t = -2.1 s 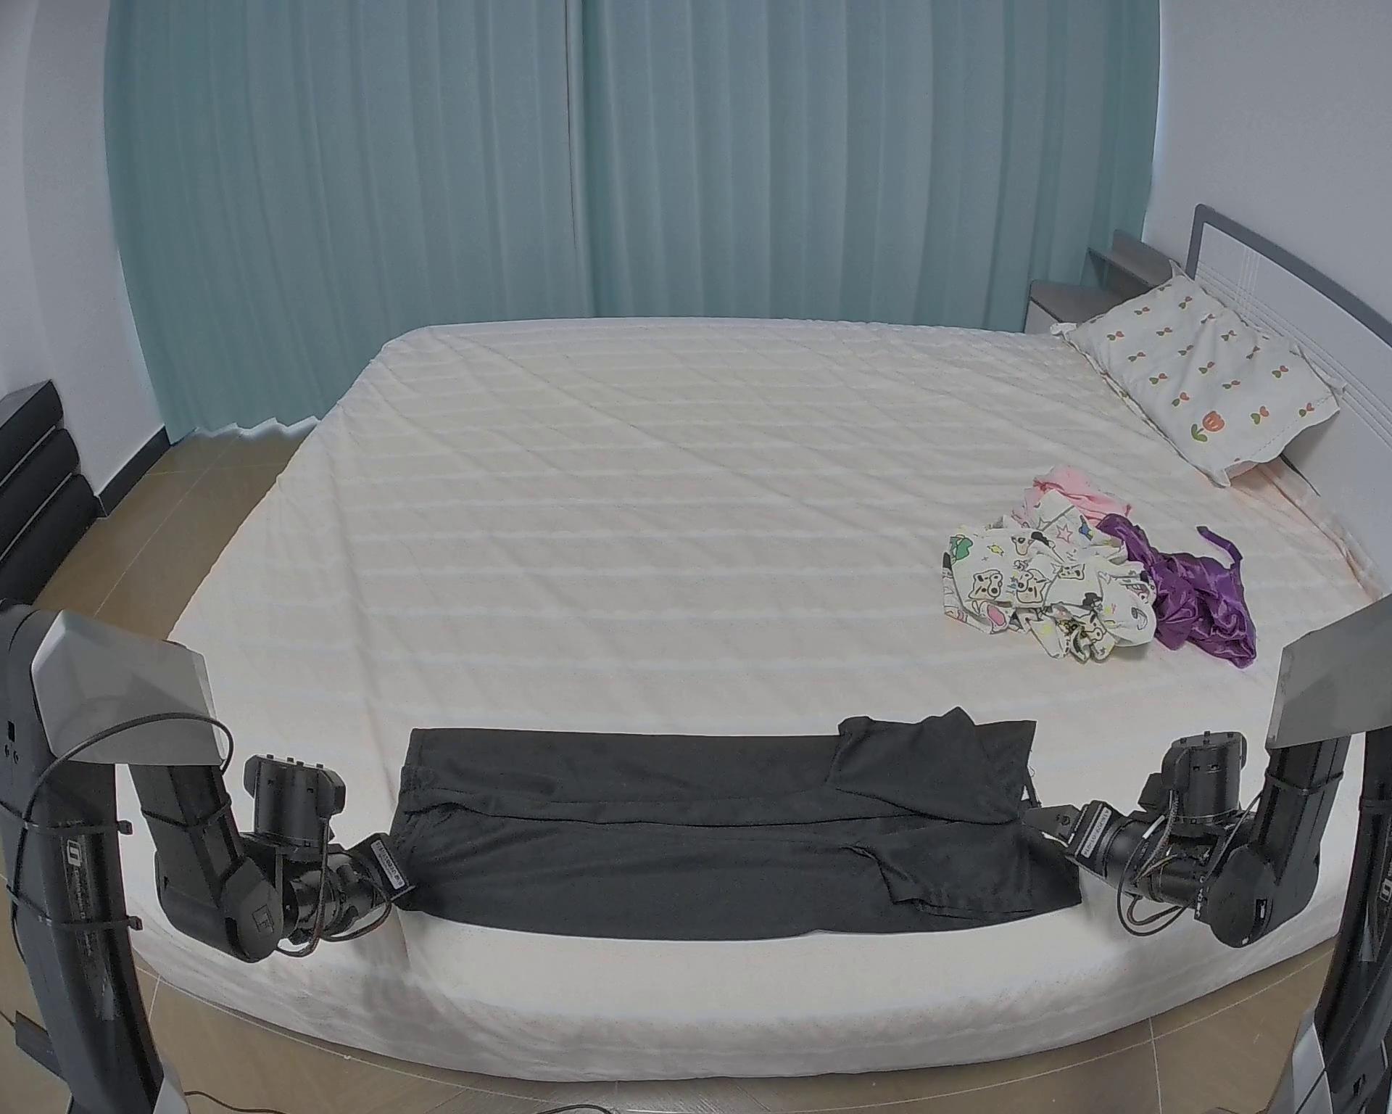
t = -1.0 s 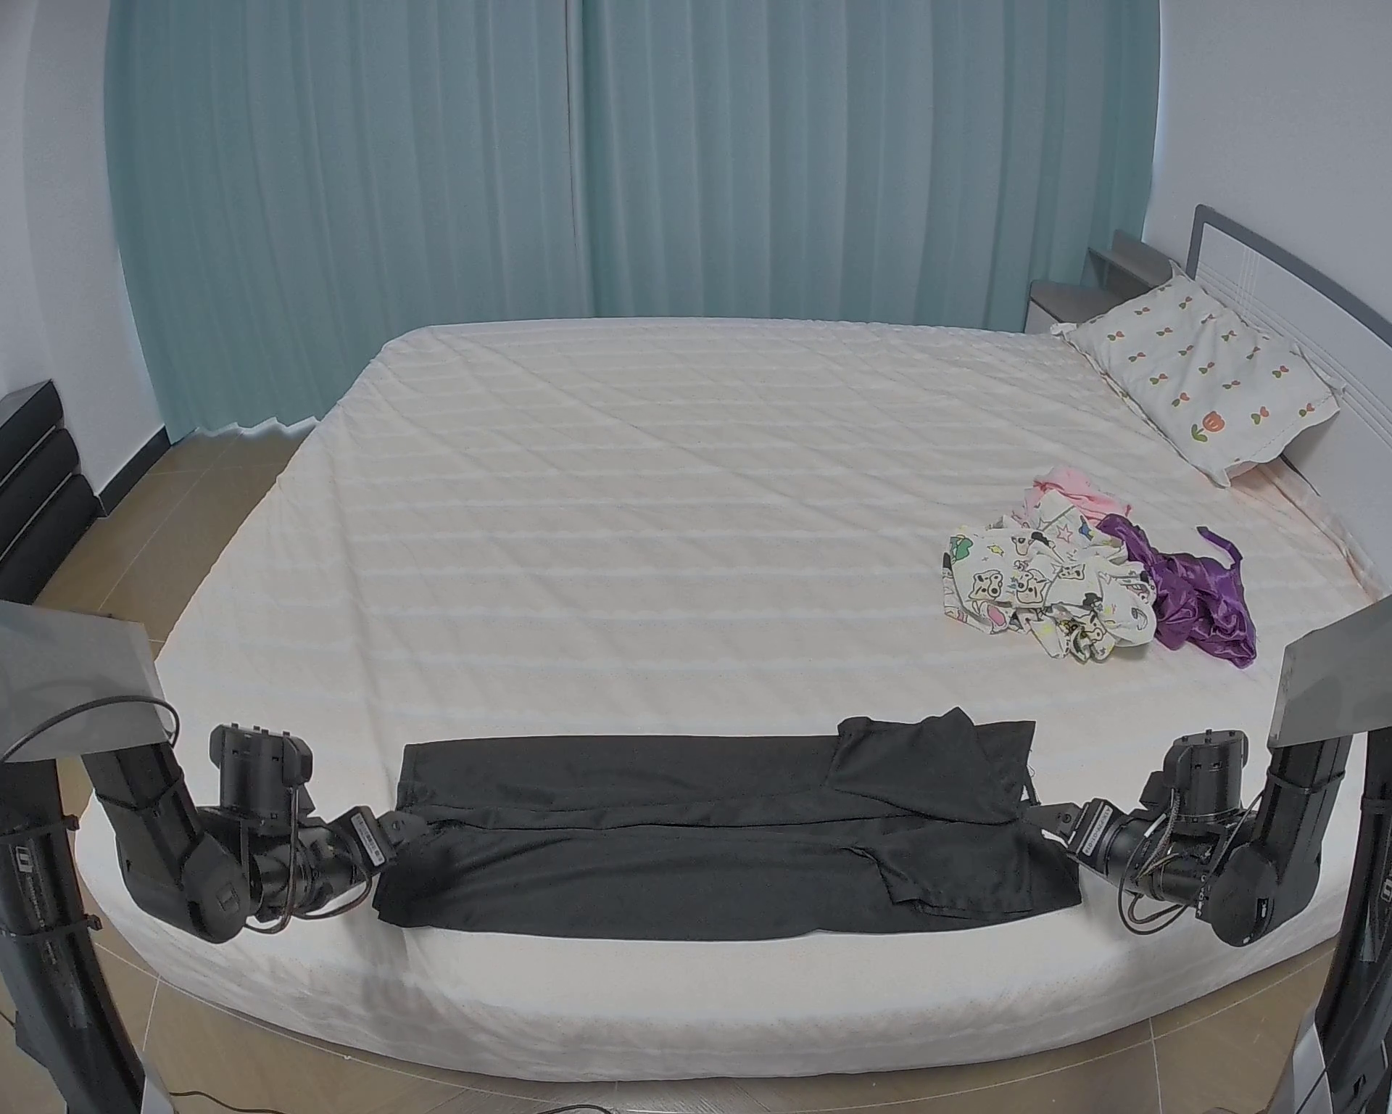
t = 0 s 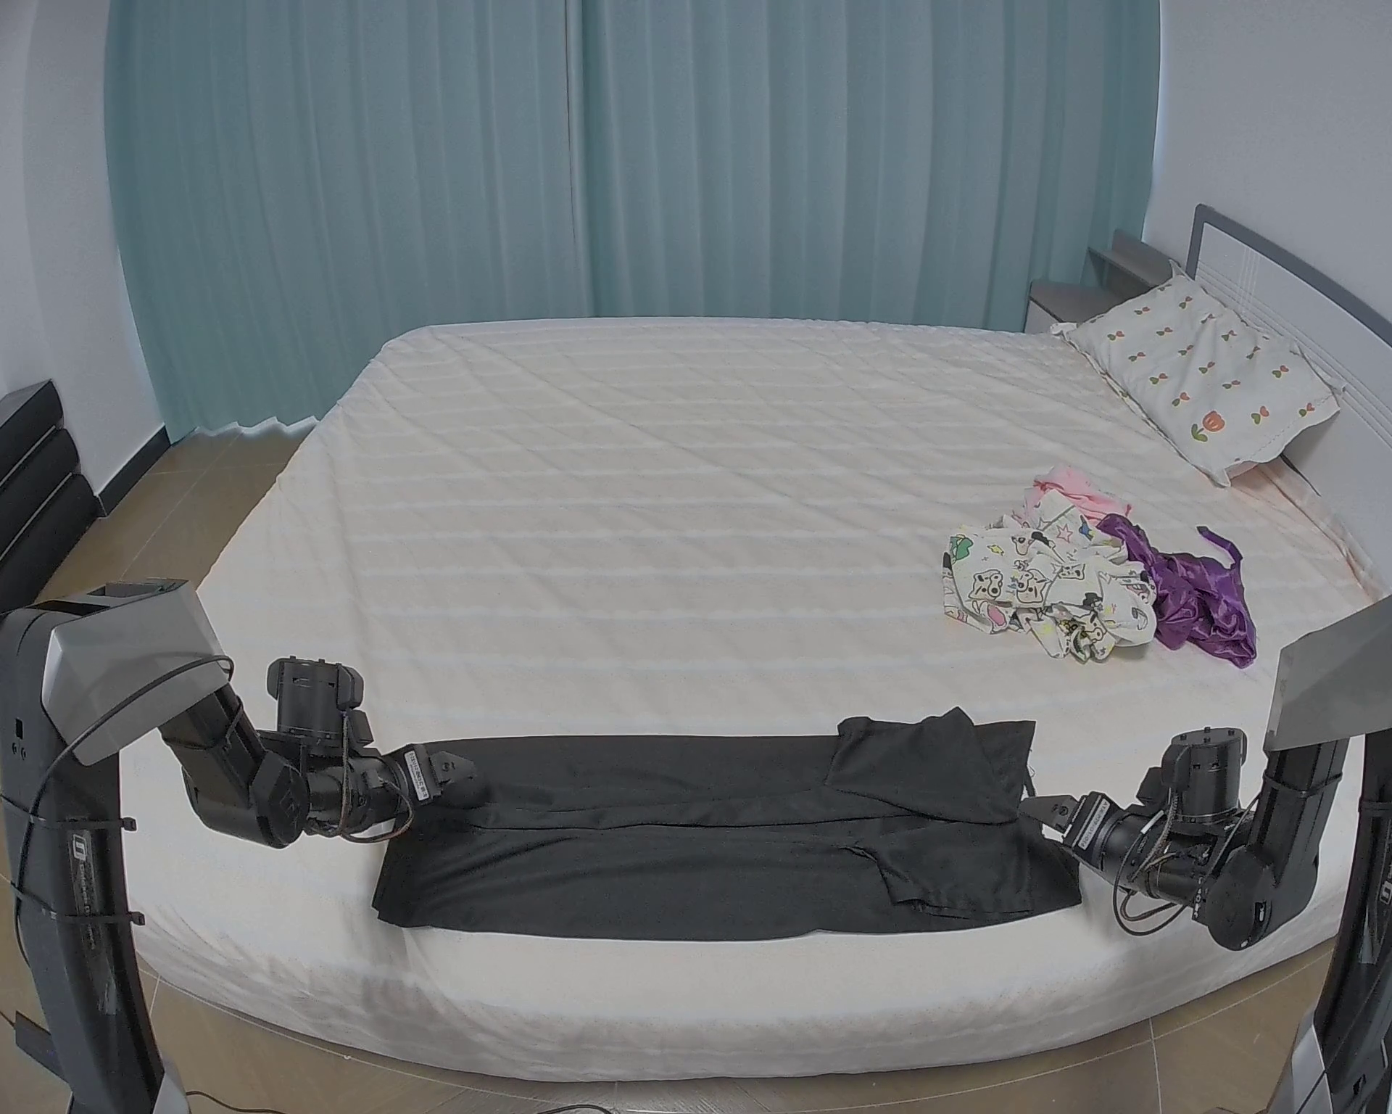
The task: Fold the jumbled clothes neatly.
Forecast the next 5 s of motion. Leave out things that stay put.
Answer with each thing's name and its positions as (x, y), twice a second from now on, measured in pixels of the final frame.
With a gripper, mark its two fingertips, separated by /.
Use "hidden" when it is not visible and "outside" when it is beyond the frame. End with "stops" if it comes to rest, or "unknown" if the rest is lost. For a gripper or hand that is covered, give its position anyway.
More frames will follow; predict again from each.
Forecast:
black T-shirt: (726, 835) (726, 835) (726, 835) (726, 835) (726, 835) (724, 835) (696, 837) (689, 839) (687, 840) (659, 842) (594, 847)
robot's left gripper: (395, 799)/(469, 770) (404, 809)/(477, 787) (420, 815)/(490, 792) (406, 814)/(479, 800) (438, 814)/(450, 812) (418, 794)/(424, 792) (359, 756)/(364, 754) (385, 753)/(391, 750) (452, 756)/(459, 752) (522, 754)/(529, 750) (575, 768)/(583, 765)

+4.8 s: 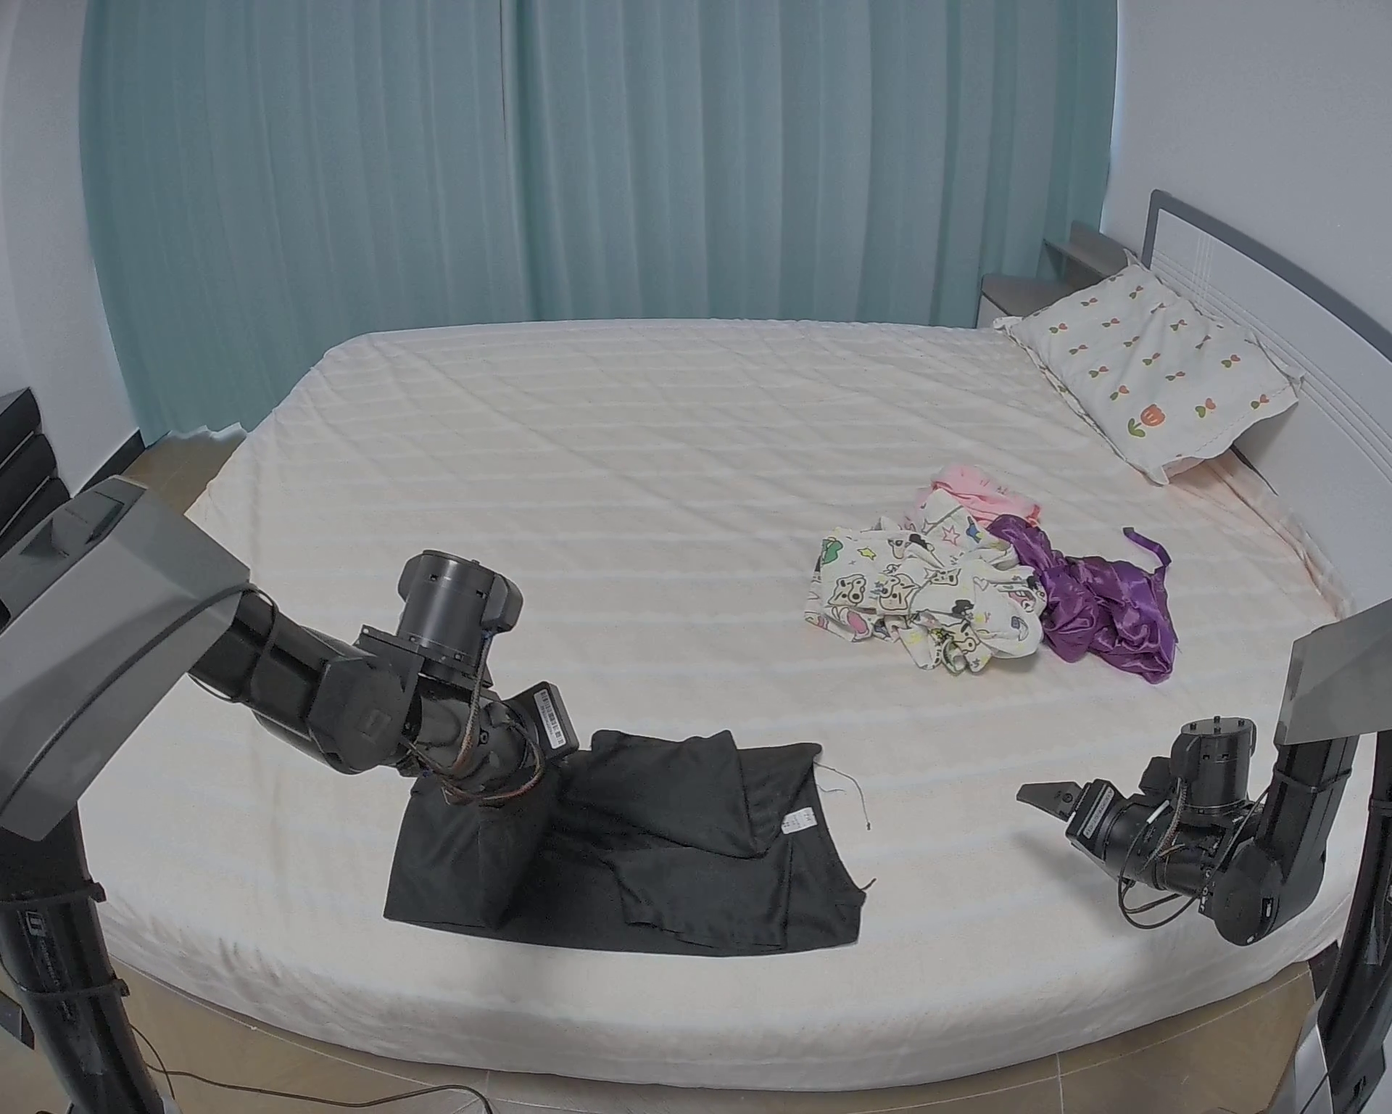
black T-shirt: (622, 844) (552, 851) (536, 855) (527, 848) (528, 828) (556, 822) (629, 827) (699, 834) (742, 838) stops
robot's left gripper: (554, 760)/(561, 756) (600, 780)/(608, 776) (578, 786)/(653, 740) (551, 792)/(636, 725) (492, 841)/(559, 754) (443, 836)/(495, 744) (419, 832)/(465, 739) (421, 829)/(464, 737) (424, 836)/(468, 746) stops
robot's right gripper: (1023, 790)/(1075, 837) (1020, 793)/(1073, 840) (1019, 795)/(1071, 841) (1019, 797)/(1071, 843) (1003, 806)/(1058, 850) (984, 808)/(1043, 848) (909, 799)/(979, 833) (784, 787)/(868, 814) (750, 756)/(835, 783) (832, 694)/(908, 729) (846, 709)/(919, 741)

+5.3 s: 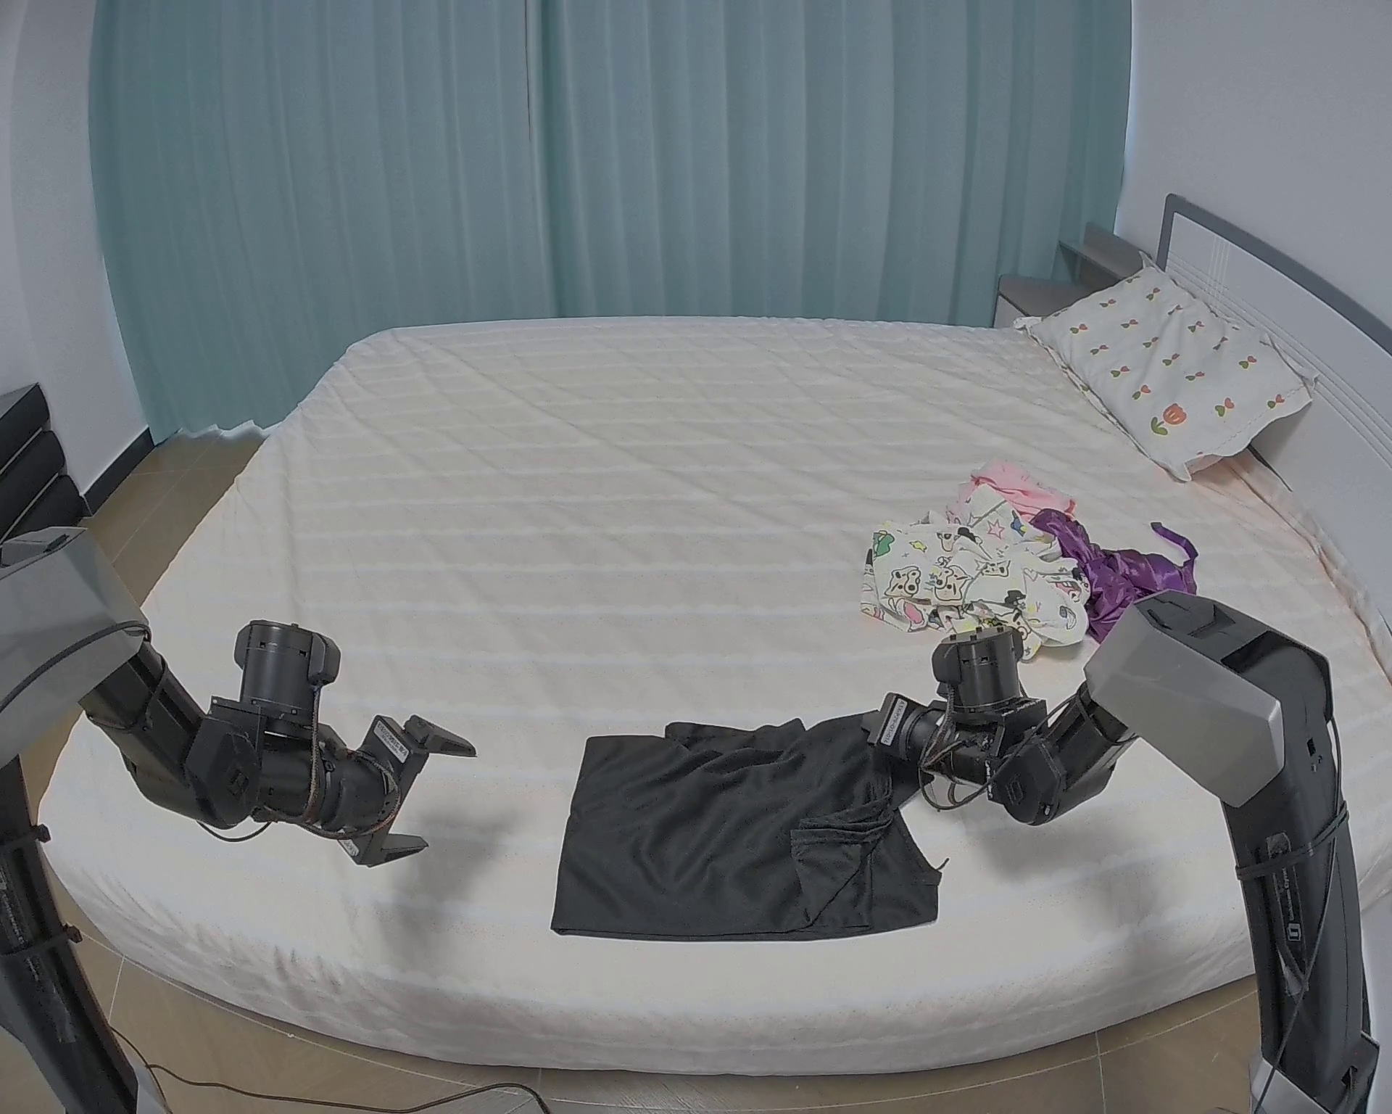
robot's right gripper: (870, 718)/(896, 730) (910, 708)/(914, 710) (886, 699)/(953, 740) (803, 790)/(897, 787) (783, 839)/(873, 812) (858, 834)/(863, 833) (921, 877)/(926, 875) (887, 882)/(983, 855) (873, 740)/(959, 757) (871, 716)/(900, 731) (902, 710)/(907, 713)

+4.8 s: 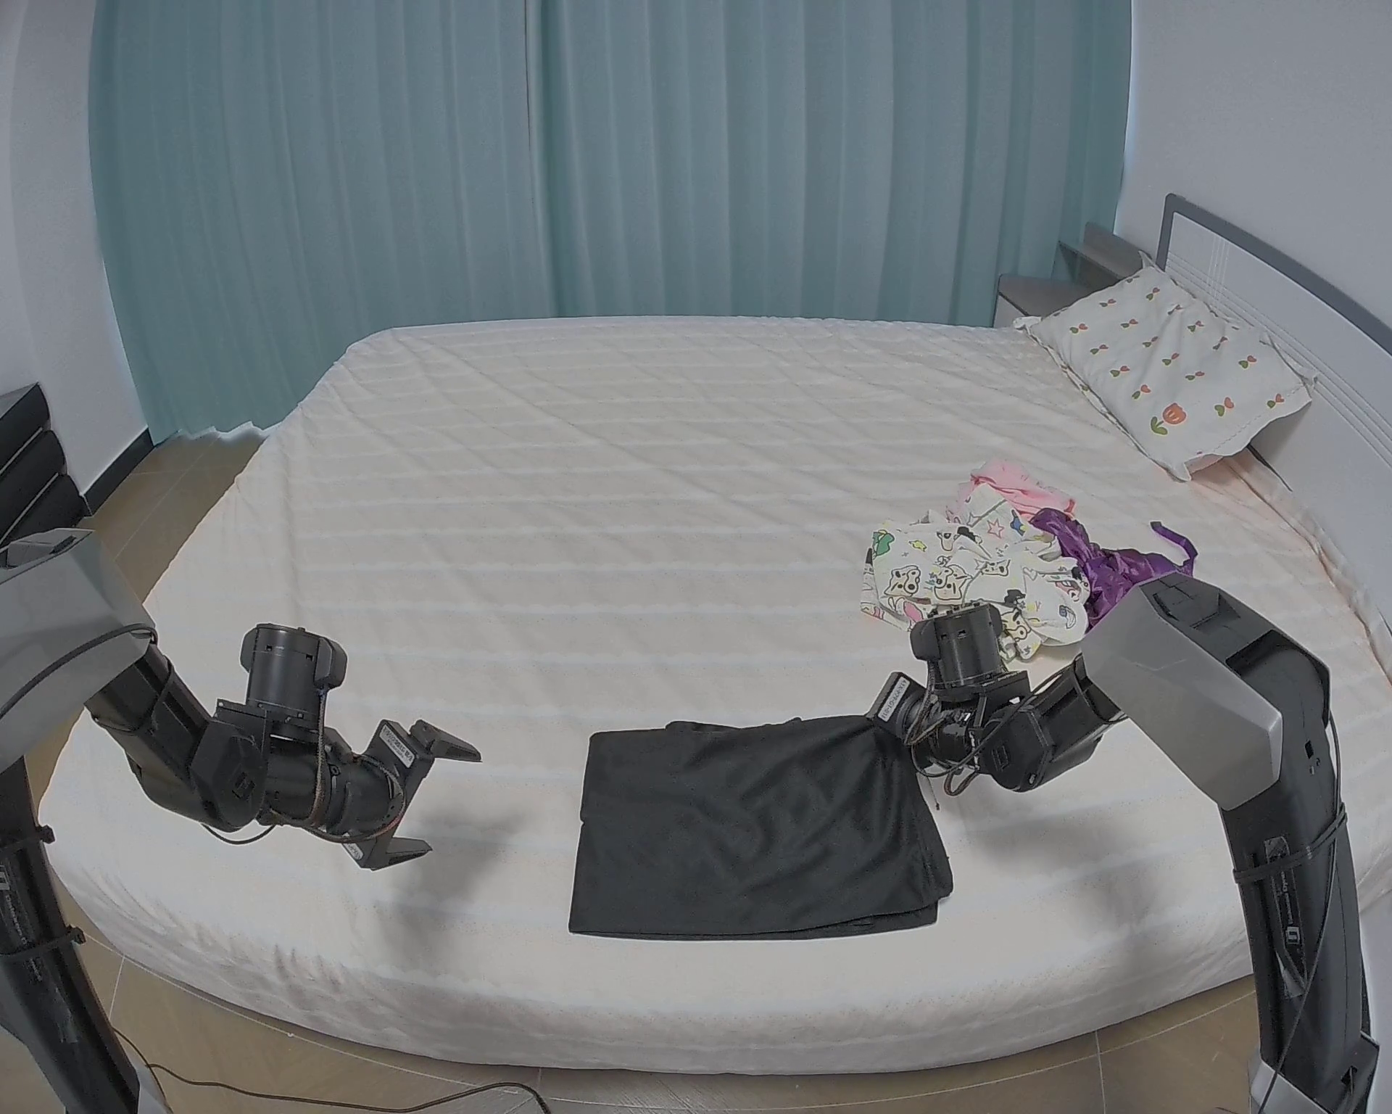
robot's right gripper: (893, 715)/(897, 717) (904, 709)/(909, 713) (885, 707)/(954, 755) (886, 831)/(966, 843) (898, 868)/(935, 871) (932, 891)/(937, 891) (904, 892)/(979, 889) (888, 736)/(962, 764) (901, 713)/(909, 719) (918, 715)/(922, 717) (920, 714)/(934, 725)

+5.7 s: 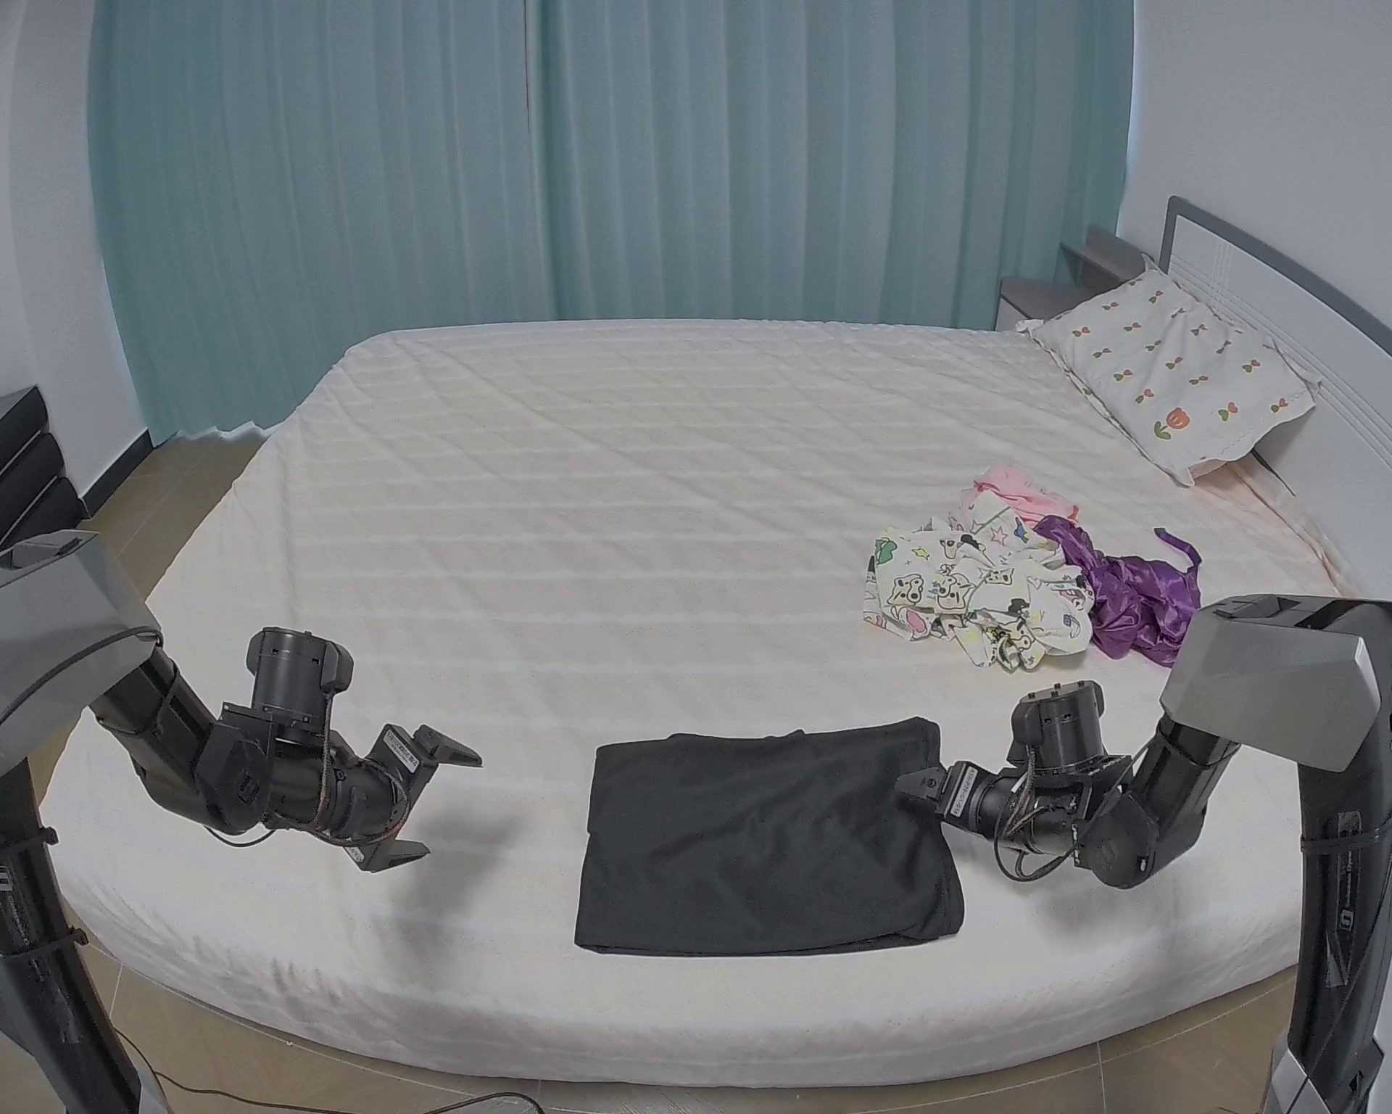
black T-shirt: (768, 840) (770, 871) (770, 877) (770, 877) (770, 877) (770, 877) (773, 877) (786, 878) (800, 878) (812, 879) (816, 881)
robot's left gripper: (427, 846)/(478, 762) (497, 856)/(574, 791) (547, 862)/(639, 831) (579, 870)/(673, 846) (580, 870)/(672, 842) (557, 860)/(645, 827) (551, 865)/(638, 829) stops
robot's right gripper: (904, 782)/(974, 816) (888, 828)/(962, 848) (864, 850)/(940, 864) (858, 856)/(934, 869) (840, 854)/(916, 865) (813, 865)/(888, 869) (851, 856)/(859, 857) (884, 852)/(892, 854) (910, 858)/(917, 859) (917, 855)/(923, 857) (926, 850)/(933, 852)

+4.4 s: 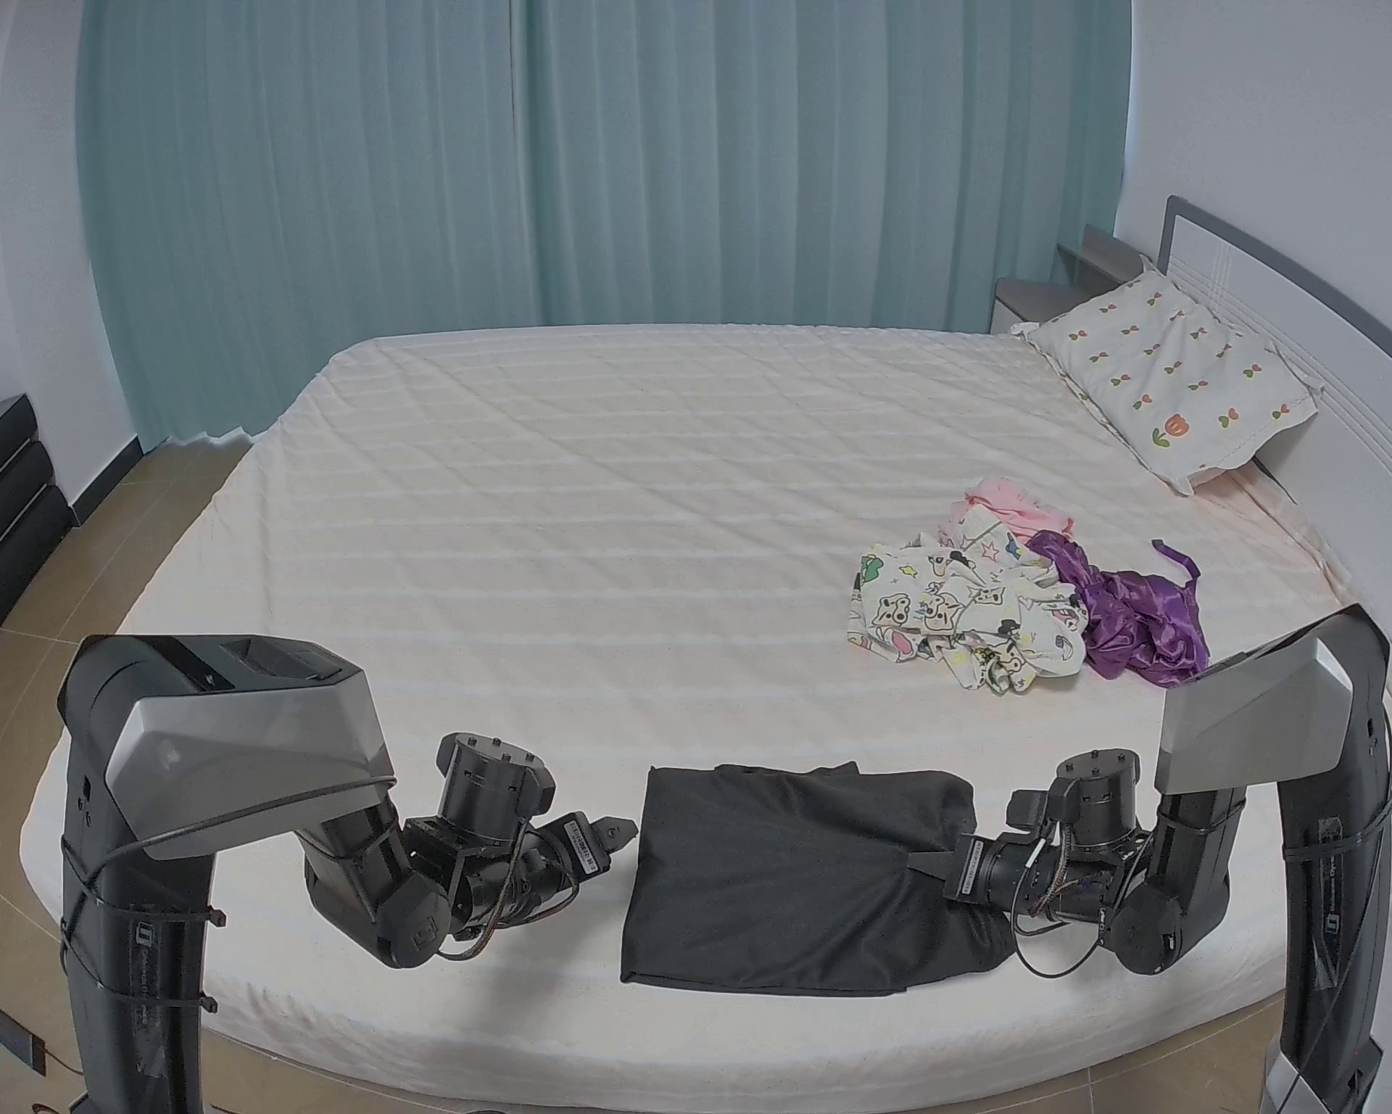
robot's right gripper: (916, 854)/(922, 856) (925, 850)/(932, 851) (929, 848)/(936, 850) (931, 850)/(937, 852) (928, 853)/(935, 855) (920, 827)/(981, 845) (929, 817)/(991, 841) (953, 811)/(1014, 839) (925, 835)/(982, 848) (971, 827)/(975, 829) (1006, 818)/(1011, 820)

